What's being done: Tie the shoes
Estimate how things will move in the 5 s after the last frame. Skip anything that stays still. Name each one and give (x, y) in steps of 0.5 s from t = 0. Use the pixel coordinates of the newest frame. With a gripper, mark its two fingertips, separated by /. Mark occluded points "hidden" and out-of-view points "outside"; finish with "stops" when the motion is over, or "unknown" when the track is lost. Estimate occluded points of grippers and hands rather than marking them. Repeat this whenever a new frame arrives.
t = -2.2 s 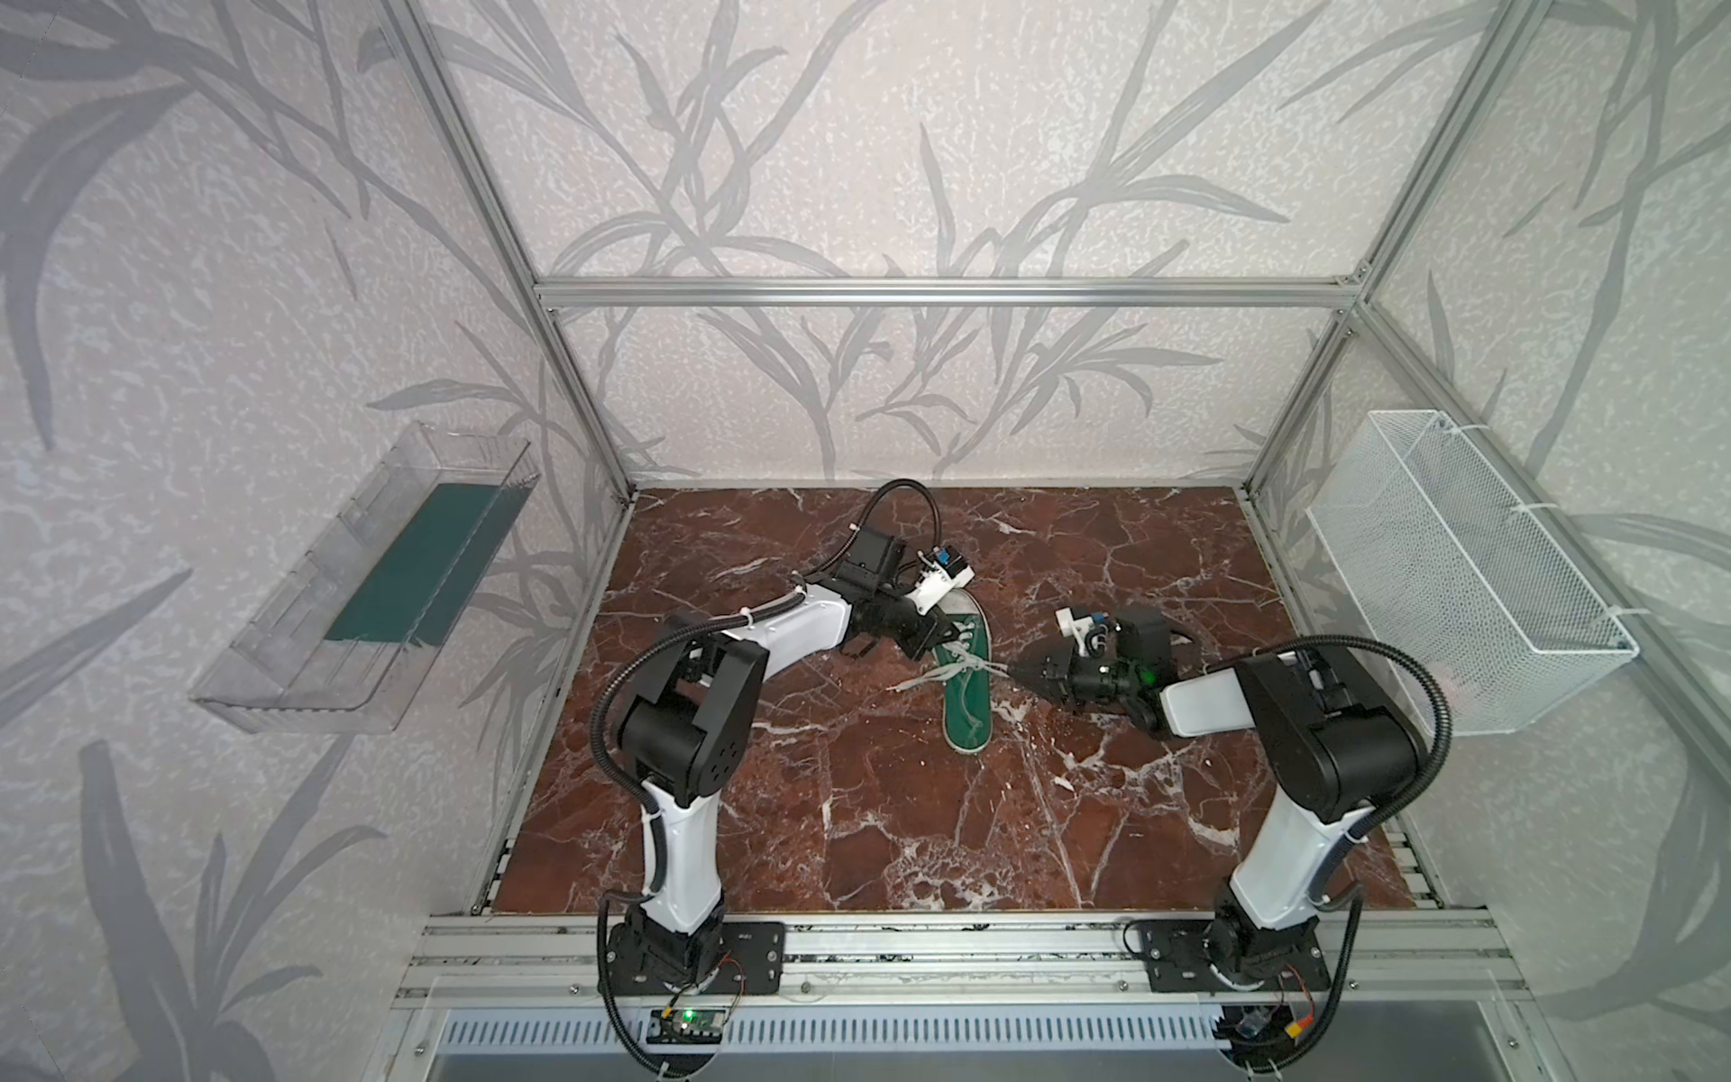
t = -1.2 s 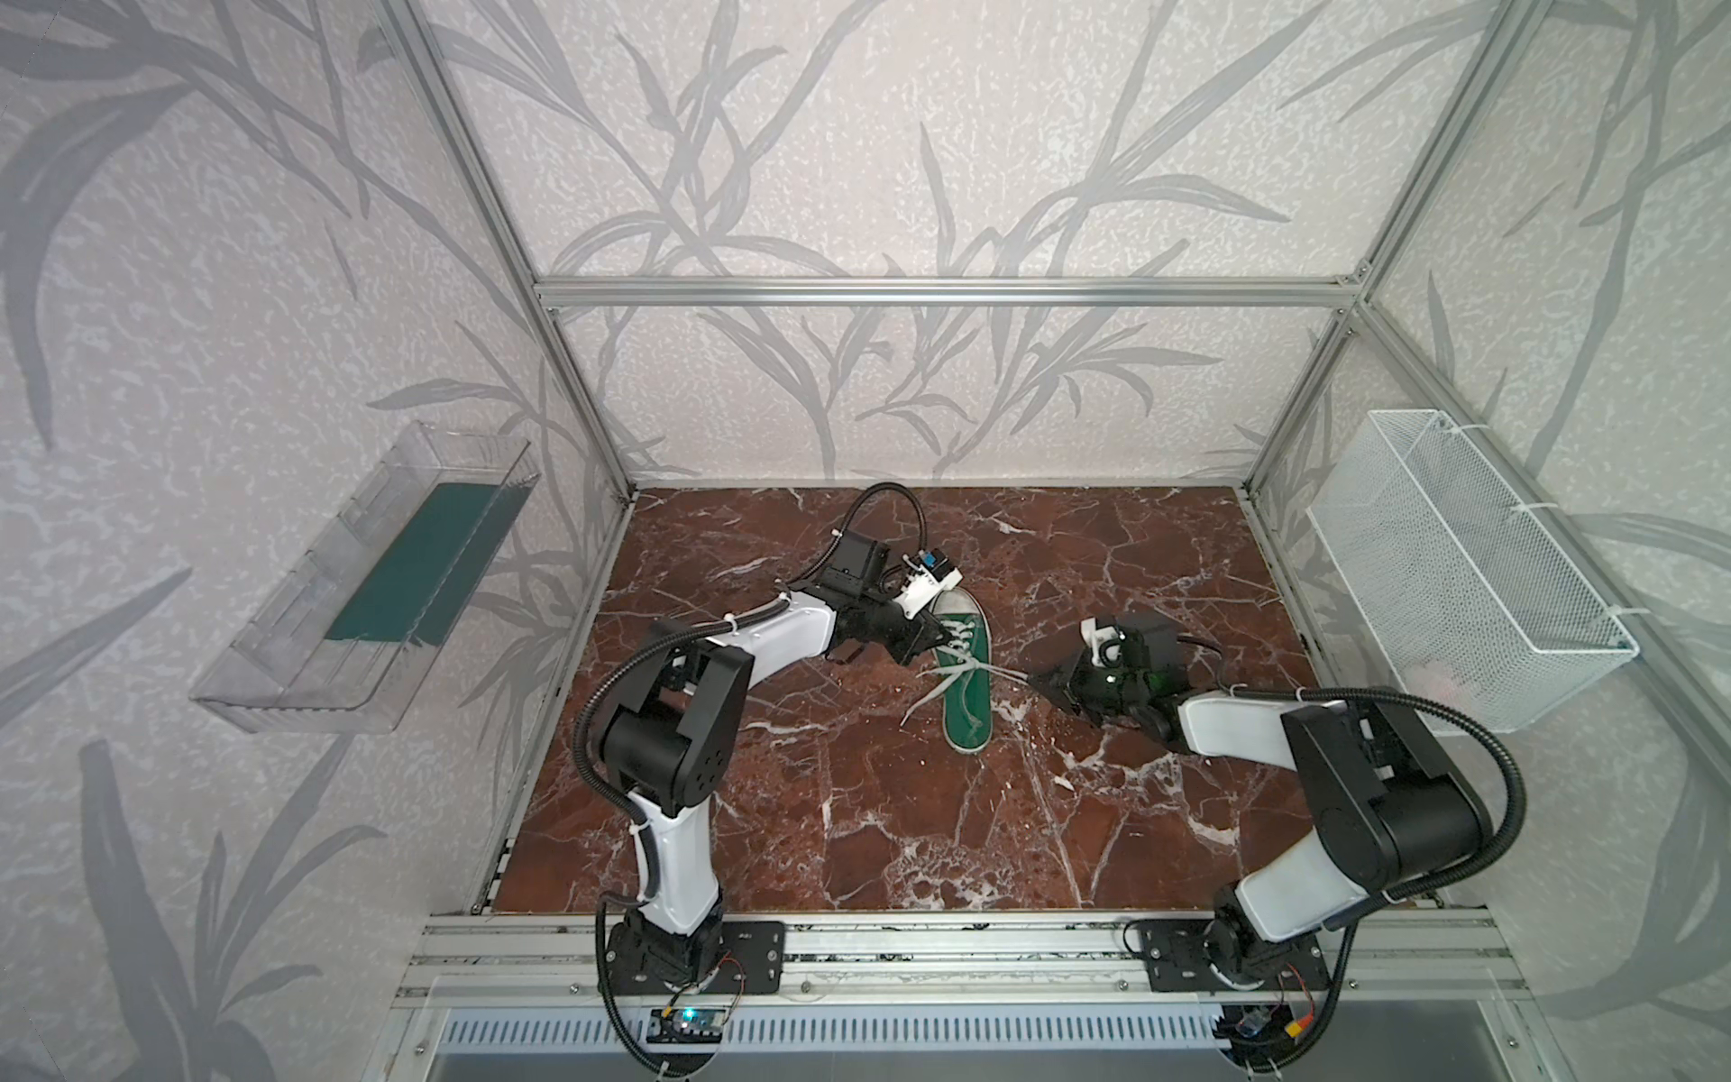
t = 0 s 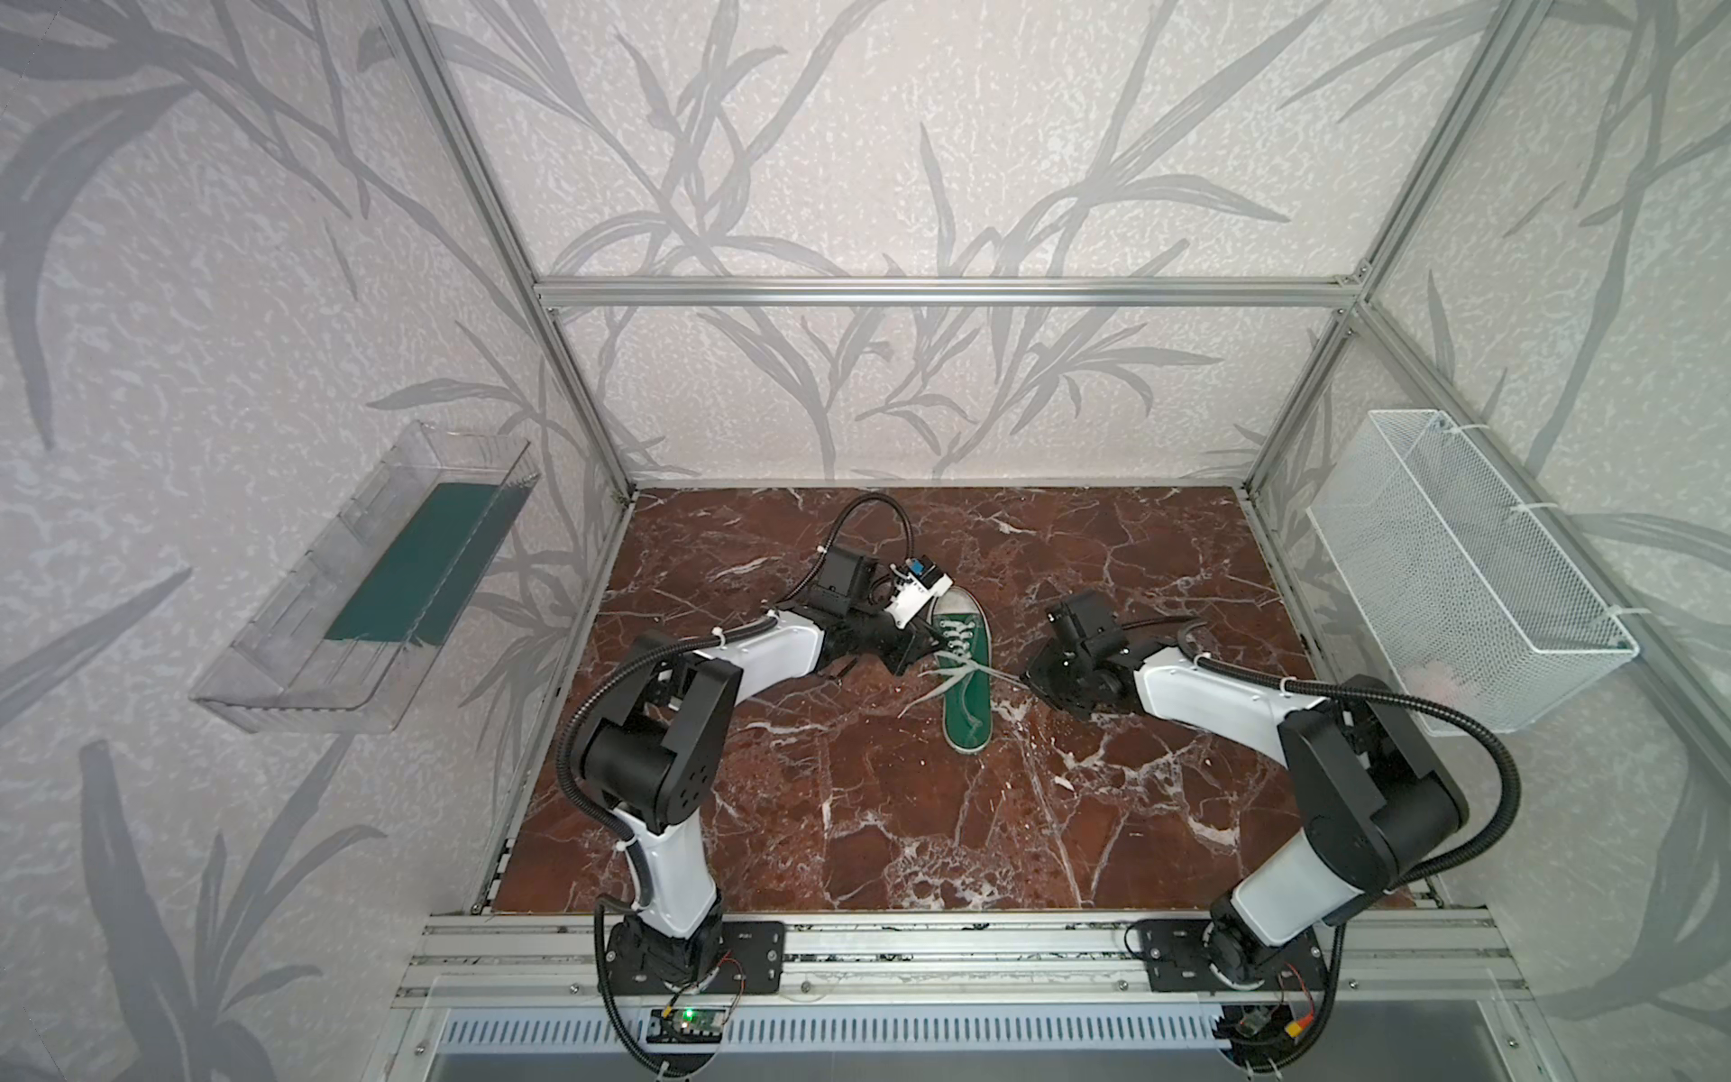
robot's left gripper: (944, 641)/(944, 641) (924, 627)/(924, 627) (928, 632)/(931, 634) (911, 609)/(932, 622) (915, 608)/(938, 618) (925, 616)/(940, 622) (933, 619)/(933, 619) (930, 622)/(930, 622) (921, 622)/(921, 622) stops
robot's right gripper: (1035, 684)/(1035, 685) (1067, 706)/(1067, 706) (1022, 665)/(1045, 673) (980, 651)/(1005, 647) (963, 666)/(983, 652) (951, 661)/(964, 650) (954, 659)/(954, 659) (961, 661)/(961, 661) (967, 665)/(967, 665) stops

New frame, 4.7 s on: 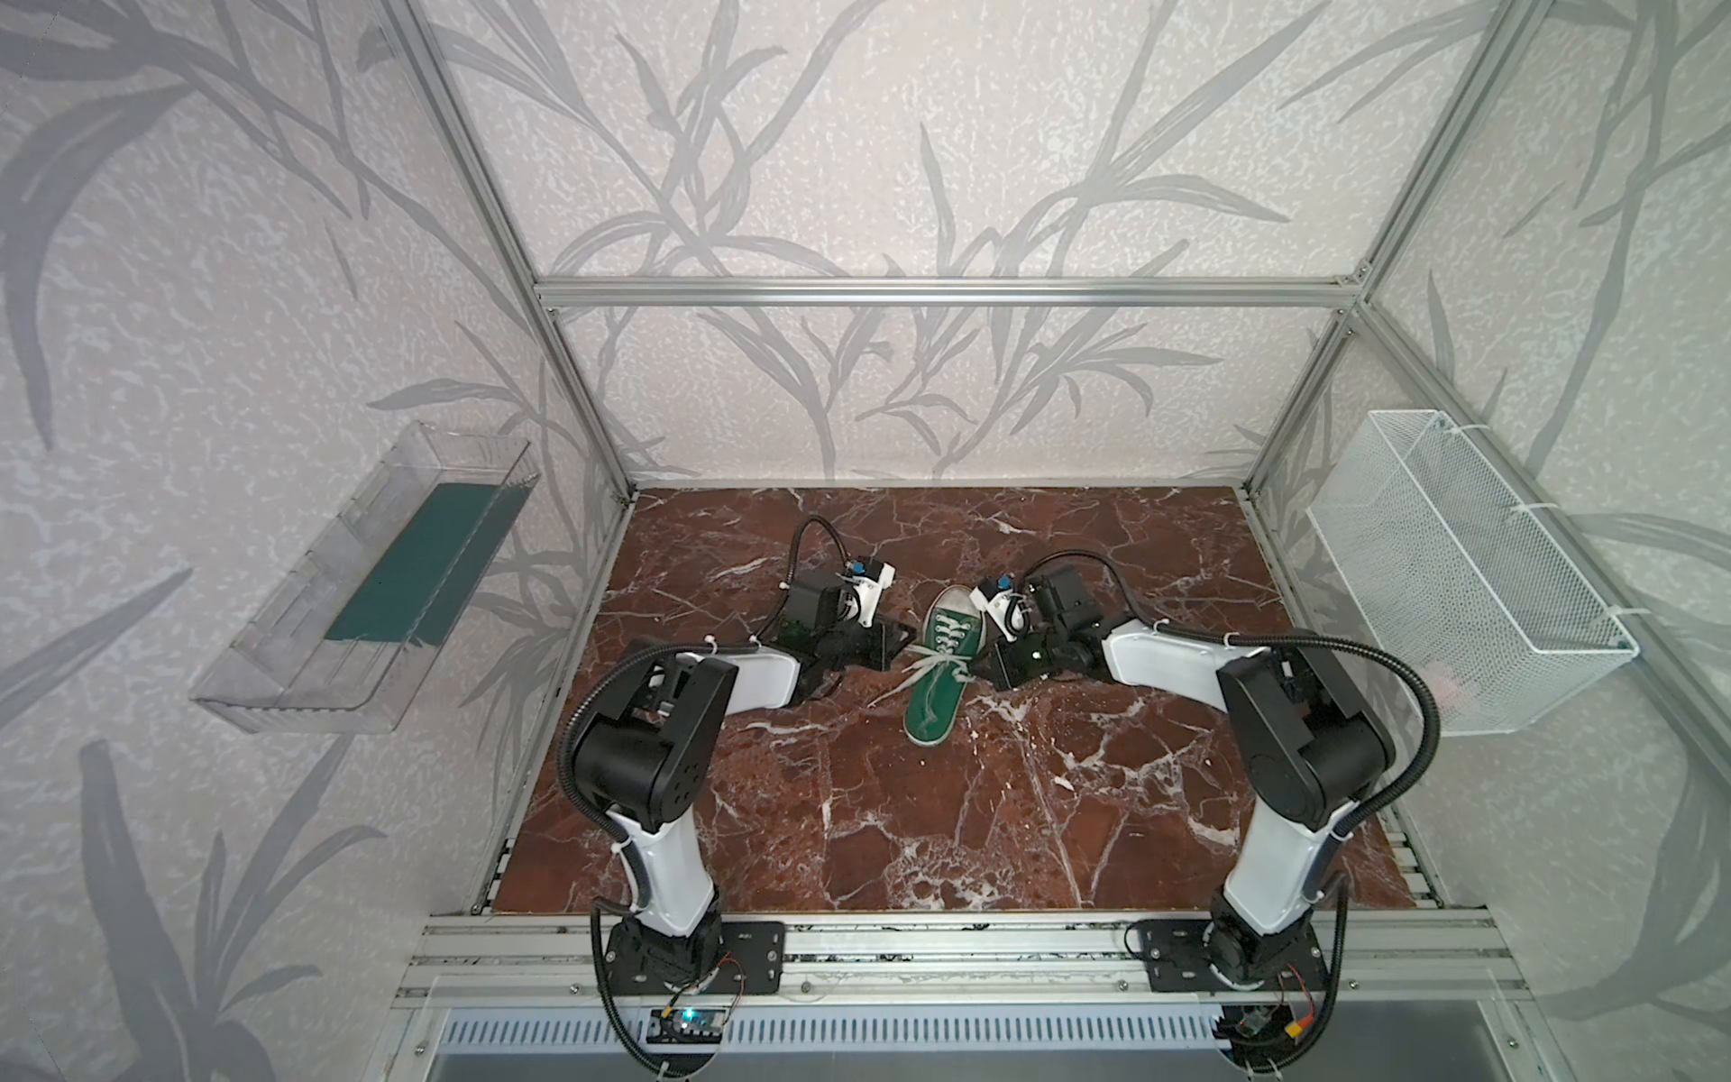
robot's left gripper: (912, 631)/(912, 631) (903, 620)/(928, 627) (879, 648)/(905, 655) (878, 679)/(904, 691) (883, 694)/(897, 700) (892, 694)/(892, 694) (893, 695)/(893, 695) (893, 696)/(893, 696) (898, 681)/(898, 681) (903, 671)/(903, 671) (911, 657)/(911, 657)
robot's right gripper: (971, 667)/(971, 667) (963, 671)/(980, 660) (976, 660)/(993, 646) (964, 645)/(979, 632) (938, 645)/(952, 632) (920, 658)/(933, 643) (913, 664)/(921, 654) (919, 660)/(919, 660) stops

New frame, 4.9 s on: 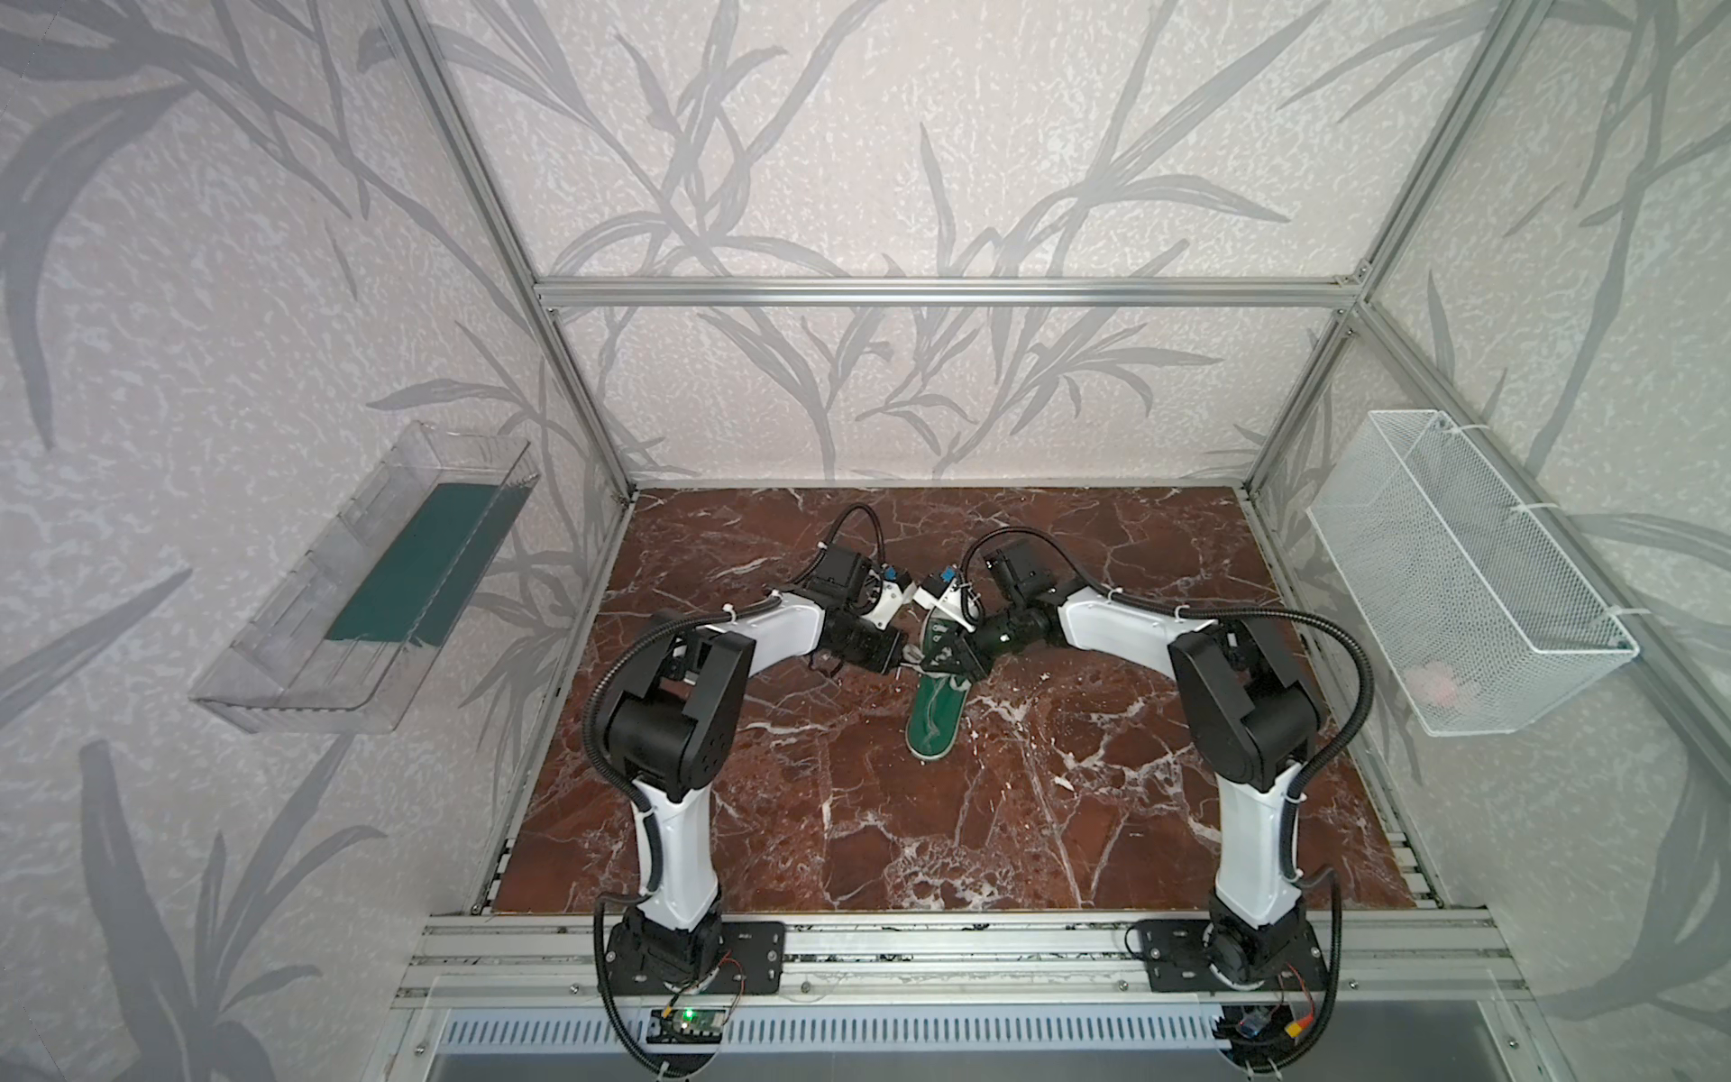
robot's left gripper: (909, 659)/(909, 659) (919, 653)/(919, 653) (926, 654)/(926, 654) (927, 650)/(927, 650) (929, 647)/(929, 647) (932, 638)/(932, 638) (939, 636)/(939, 636) (940, 637)/(940, 637) (925, 622)/(943, 637) (902, 644)/(928, 663) (915, 645)/(929, 654)
robot's right gripper: (921, 667)/(921, 667) (924, 685)/(924, 685) (928, 690)/(934, 671) (949, 665)/(957, 653) (947, 651)/(948, 651) (928, 675)/(928, 675) (939, 672)/(943, 668) (934, 660)/(941, 655) stops

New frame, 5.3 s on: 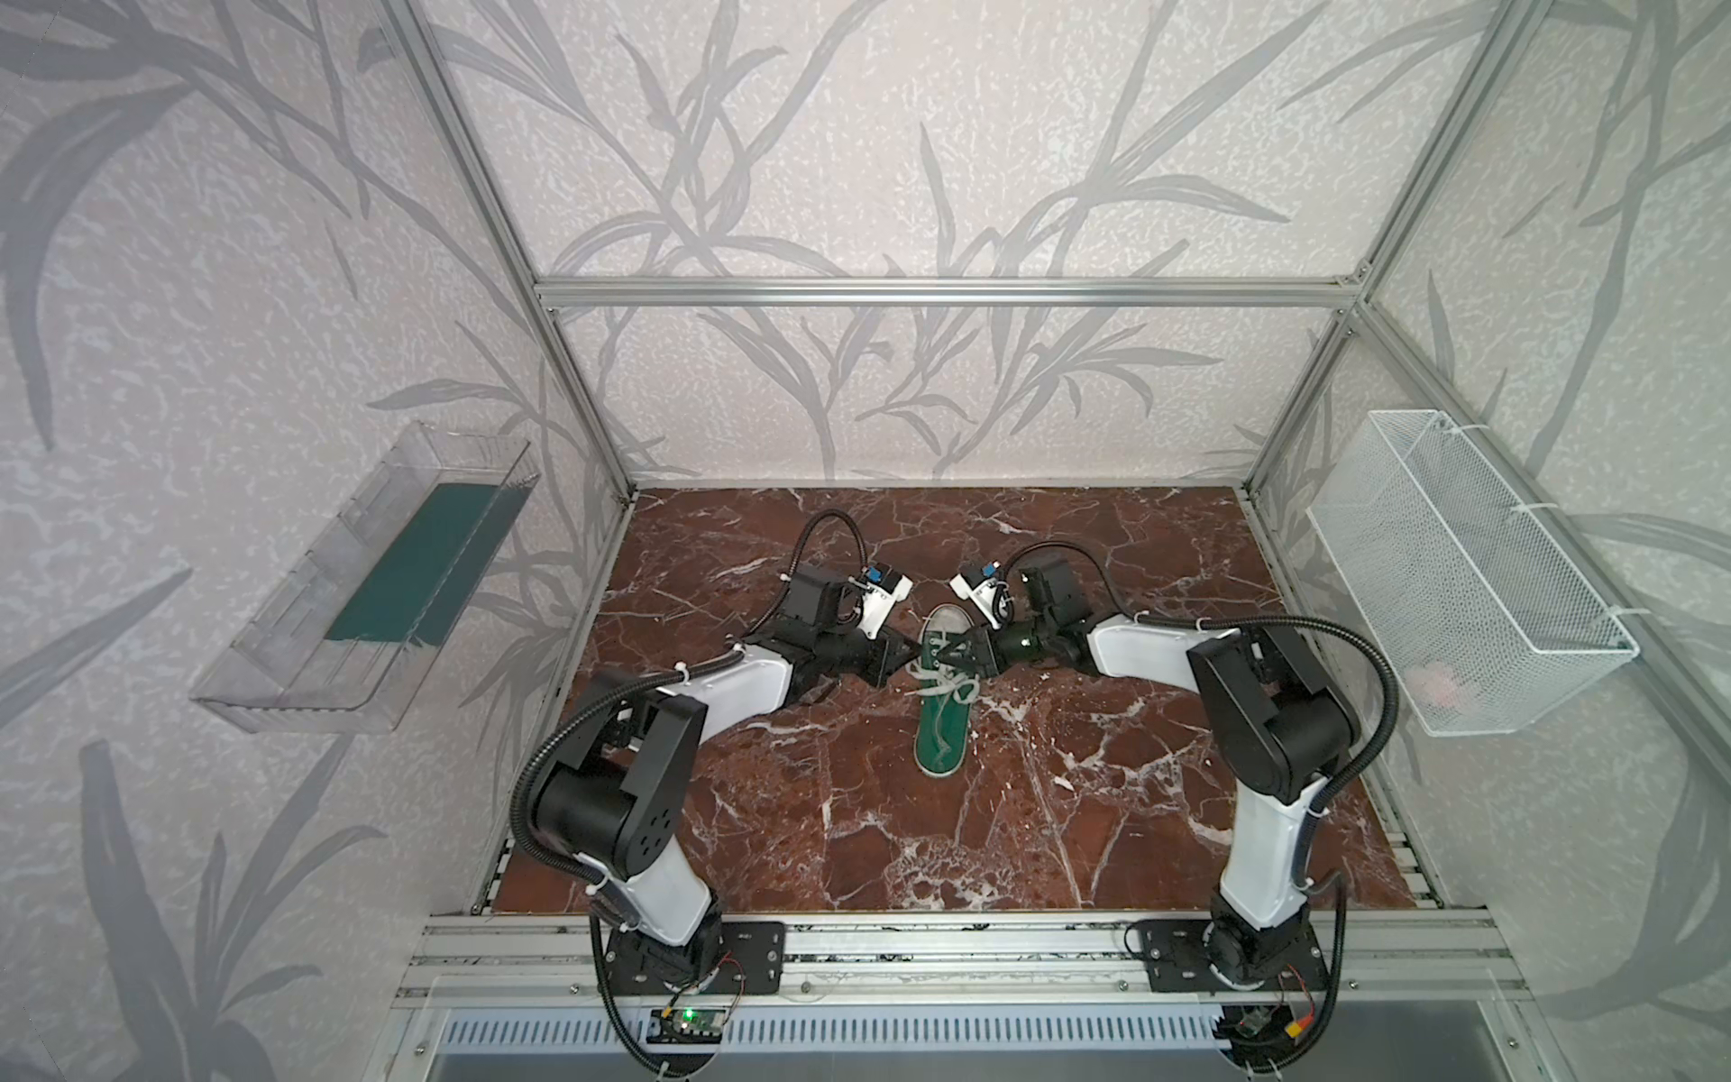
robot's right gripper: (939, 657)/(939, 657) (946, 660)/(946, 660) (946, 660)/(946, 660) (946, 659)/(946, 659) (945, 657)/(945, 657) (948, 657)/(948, 657) (965, 664)/(965, 664) (977, 659)/(978, 659) (974, 672)/(983, 670) (979, 687)/(993, 683) (977, 688)/(990, 680)

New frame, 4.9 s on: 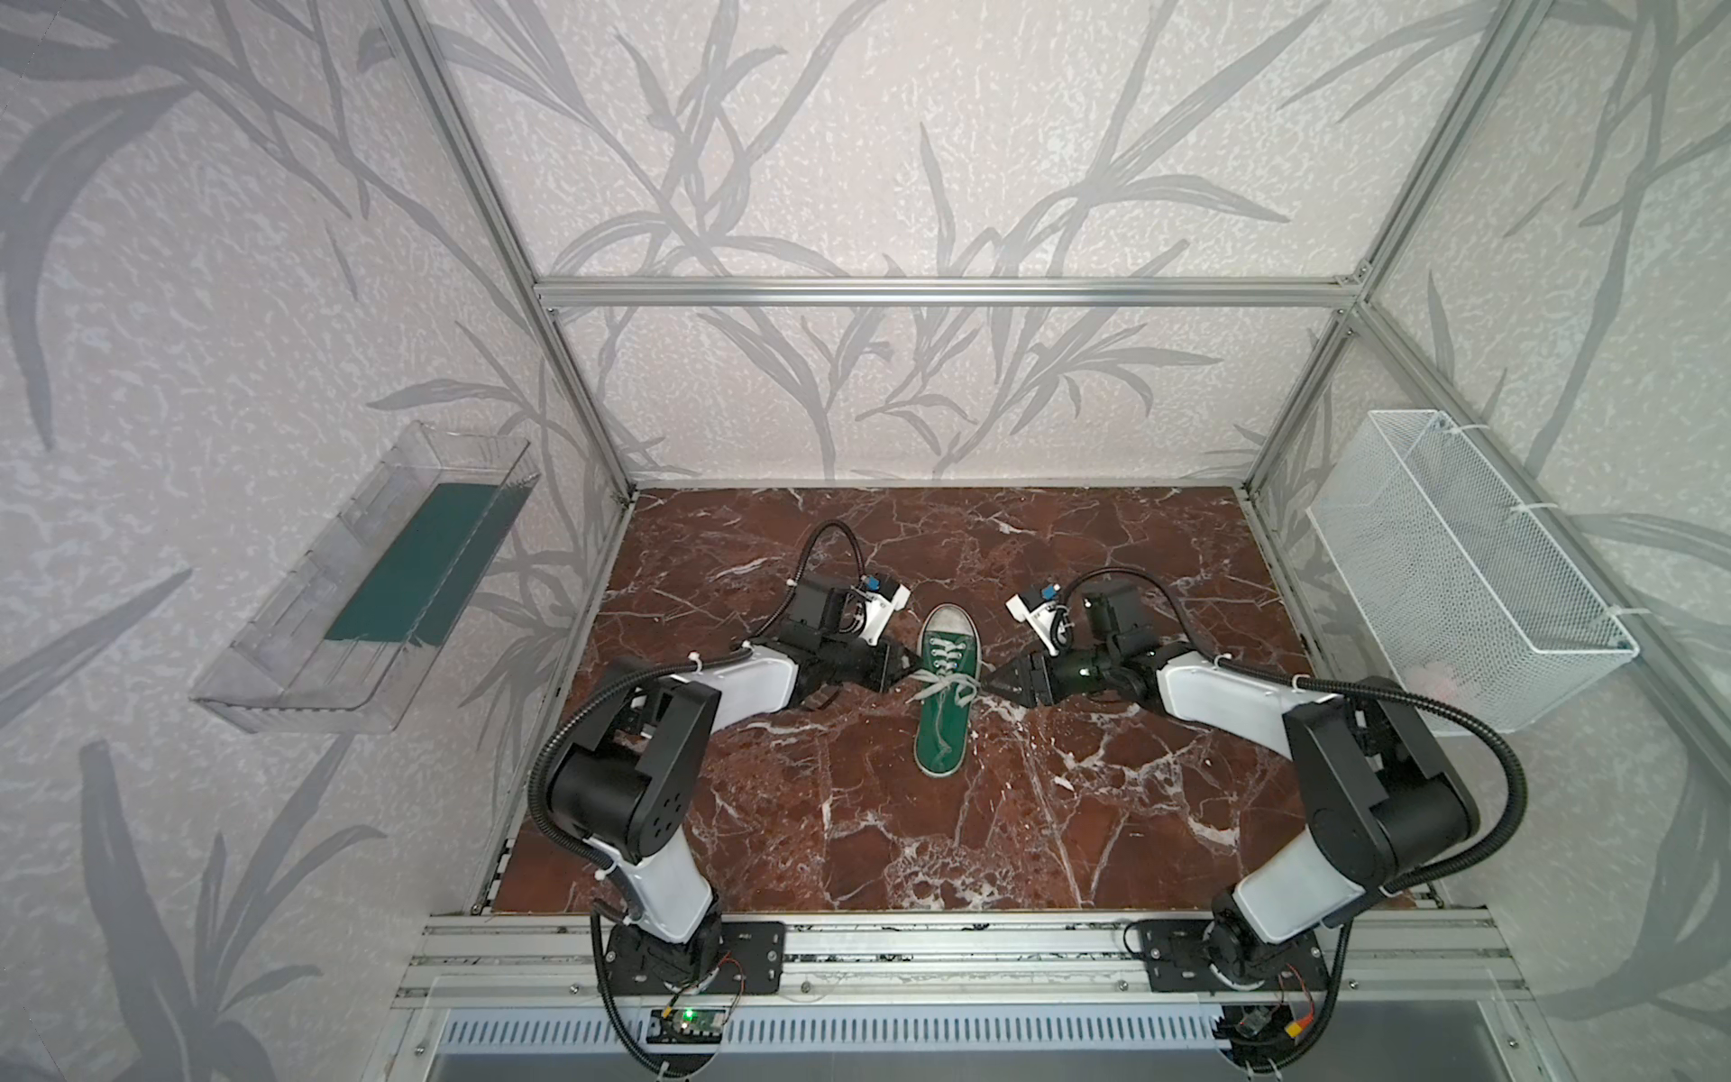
robot's right gripper: (982, 686)/(996, 678) (957, 699)/(971, 691) (949, 687)/(960, 679) (950, 692)/(956, 685) (956, 694)/(956, 694) (963, 702)/(963, 702) (963, 703)/(963, 703) (964, 701)/(964, 700) (974, 701)/(986, 691) (960, 702)/(974, 693) (937, 718)/(960, 710)

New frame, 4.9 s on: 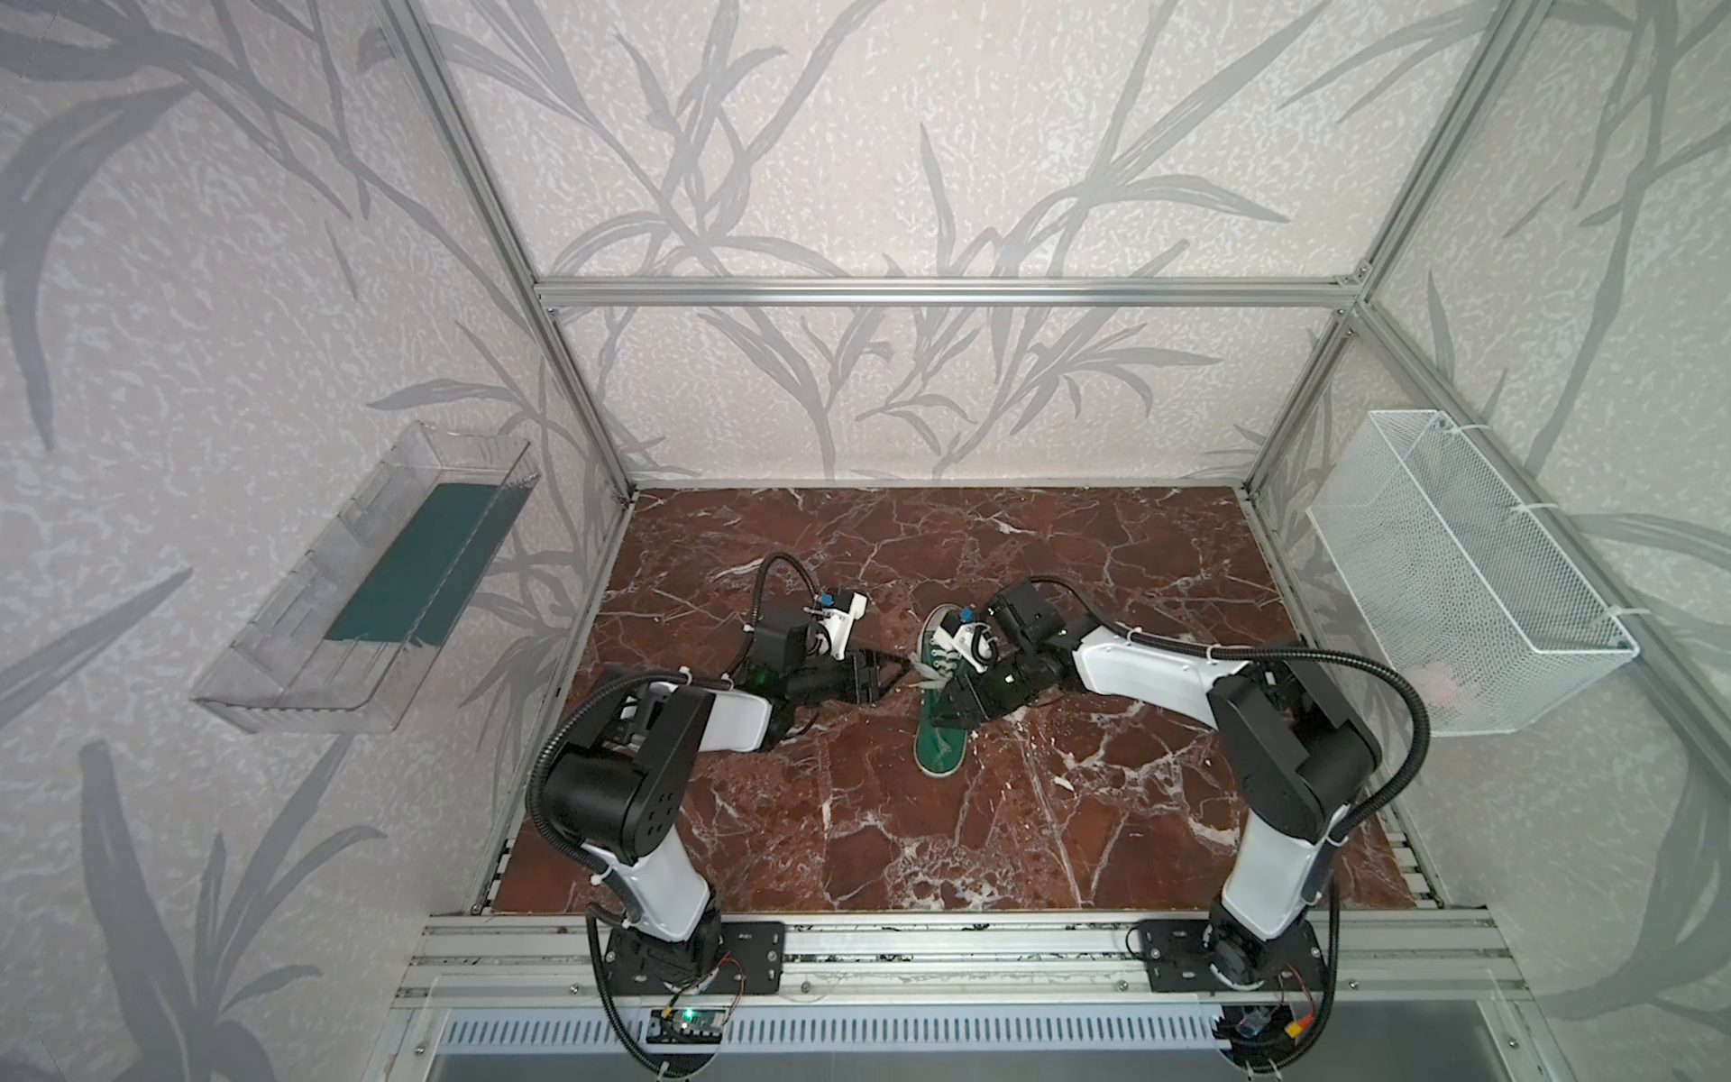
robot's left gripper: (887, 661)/(909, 665) (887, 662)/(909, 665) (901, 671)/(917, 675) (907, 659)/(920, 662) (903, 685)/(913, 686) (909, 690)/(920, 694) (914, 686)/(923, 690) (918, 688)/(918, 688) (912, 690)/(912, 690) stops
robot's right gripper: (932, 720)/(953, 712) (978, 717)/(1008, 707) (976, 692)/(998, 675) (955, 667)/(970, 649) (956, 678)/(967, 661) (955, 683)/(965, 666) (953, 683)/(963, 666) (952, 690)/(962, 673) (943, 683)/(952, 666) (937, 688)/(941, 679) (939, 686)/(942, 681)

